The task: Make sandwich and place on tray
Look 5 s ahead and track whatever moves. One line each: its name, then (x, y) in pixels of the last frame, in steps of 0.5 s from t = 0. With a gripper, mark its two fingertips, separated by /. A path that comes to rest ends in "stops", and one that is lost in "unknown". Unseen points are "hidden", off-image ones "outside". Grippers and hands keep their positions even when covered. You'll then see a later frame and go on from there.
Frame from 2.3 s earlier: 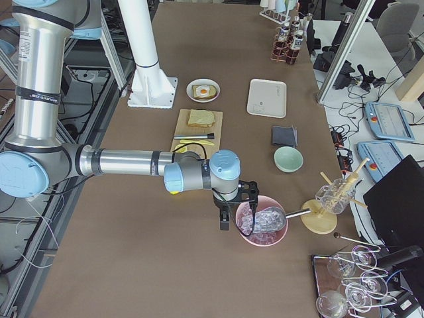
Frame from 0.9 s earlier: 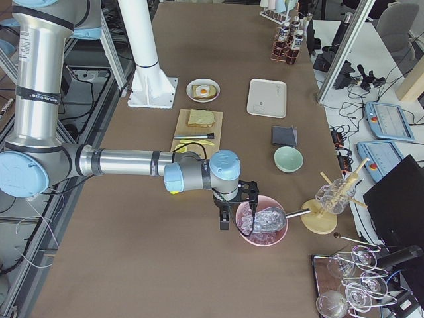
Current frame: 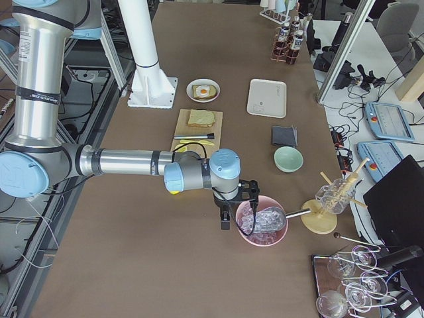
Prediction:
robot's left gripper: outside outside/(254, 5) (258, 14)/(252, 18) (245, 30)/(242, 33) (236, 45)/(234, 48) (234, 47)/(231, 50) stops
robot's right gripper: (227, 202)/(227, 225) (235, 192)/(237, 215) (241, 167)/(245, 188) (234, 140)/(234, 159) (220, 121)/(216, 136) (207, 112)/(203, 127) (200, 112)/(196, 126) (197, 117)/(195, 129) (195, 119)/(193, 129) stops

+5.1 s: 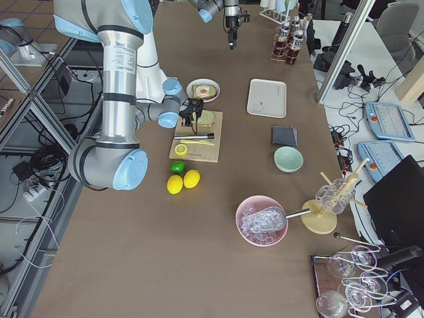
plain bread slice: (201, 118) (202, 113) (203, 108) (203, 102) (204, 90) (204, 85) (204, 85) stops
robot's right gripper: (192, 121)/(191, 126) (191, 122)/(191, 122) (194, 111)/(194, 112) (195, 97)/(195, 97) (196, 87)/(196, 87) (196, 83)/(197, 83) (197, 84)/(197, 84) (196, 87)/(196, 87) (196, 91)/(196, 92) (196, 94)/(196, 95) (196, 91)/(198, 96)

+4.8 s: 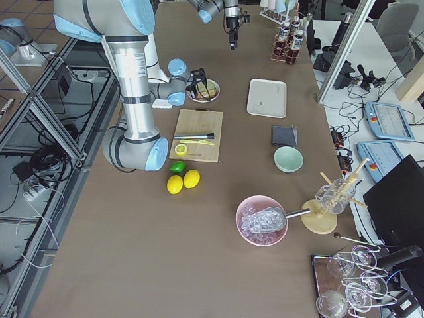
plain bread slice: (202, 88) (202, 88) (202, 88) (202, 88) (202, 88) (202, 88) (202, 88) (202, 88) (205, 88) (208, 88) (212, 88)
round white plate: (203, 91) (203, 91) (203, 91) (203, 91) (203, 91) (203, 91) (203, 91) (203, 91) (206, 91) (211, 91) (215, 91)
bread slice with fried egg: (204, 91) hidden hidden (204, 91) (204, 91) (204, 91) (204, 91) (204, 91) (207, 92) (210, 92) (214, 92)
robot's left gripper: (235, 48)/(233, 51) (235, 49)/(232, 52) (230, 54)/(227, 57) (220, 63)/(217, 66) (212, 69)/(209, 73) (207, 74)/(205, 78) (203, 78)/(201, 82) (203, 81)/(201, 84) (203, 83)/(203, 84) (206, 83)/(206, 83) (217, 81)/(217, 81)
robot's right gripper: (196, 93)/(196, 95) (201, 88)/(203, 100) (222, 108)/(223, 123) (239, 138)/(241, 153) (244, 168)/(247, 187) (240, 182)/(243, 203) (239, 184)/(242, 205) stops

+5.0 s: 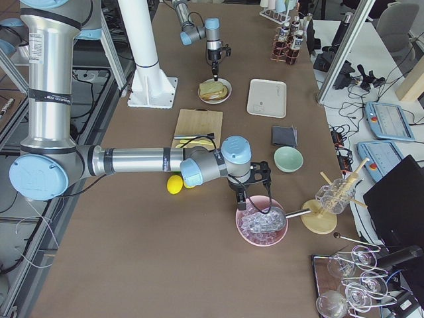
plain bread slice: (211, 88) (231, 89) (250, 90) (264, 91) stops
round white plate: (215, 91) (234, 91) (253, 92) (267, 93) stops
bread slice with fried egg: (214, 92) (233, 93) (252, 94) (267, 95) stops
robot's left gripper: (216, 81)/(216, 81) (235, 81)/(235, 81) (255, 82)/(255, 82) (269, 81)/(269, 82) (269, 83)/(269, 83) (268, 80)/(267, 85) (260, 70)/(258, 75) (253, 50)/(250, 54) (256, 18)/(252, 22) outside outside
robot's right gripper: (239, 185)/(242, 206) (237, 187)/(239, 208) (237, 188)/(239, 209) (235, 188)/(237, 210) (234, 189)/(236, 210) (234, 189)/(236, 210) (232, 193)/(233, 214) (223, 203)/(222, 225) (221, 210)/(219, 232) (221, 202)/(219, 224) (221, 200)/(219, 222)

